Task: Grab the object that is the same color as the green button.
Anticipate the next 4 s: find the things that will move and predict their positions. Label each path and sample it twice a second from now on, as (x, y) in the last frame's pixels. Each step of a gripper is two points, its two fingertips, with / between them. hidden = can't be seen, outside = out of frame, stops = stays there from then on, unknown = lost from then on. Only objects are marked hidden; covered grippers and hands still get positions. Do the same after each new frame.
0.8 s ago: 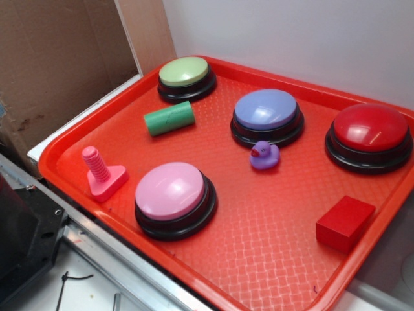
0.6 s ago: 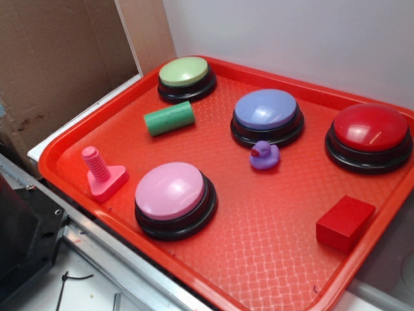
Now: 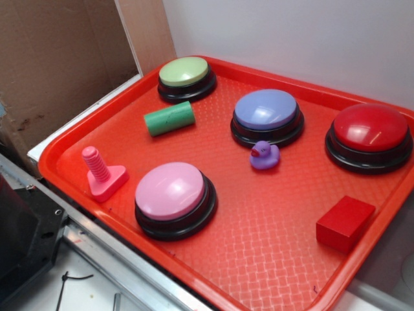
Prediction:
green cylinder: (169, 119) (169, 119) (169, 119) (169, 119) (169, 118) (168, 118) (167, 121) (118, 73) (89, 45)
robot's right gripper: outside outside (153, 30)/(160, 61) (156, 78)/(159, 112) (153, 88)/(160, 115) (161, 110)/(167, 138) (160, 121)/(166, 143) (125, 88)/(144, 108) (45, 8)/(79, 17)

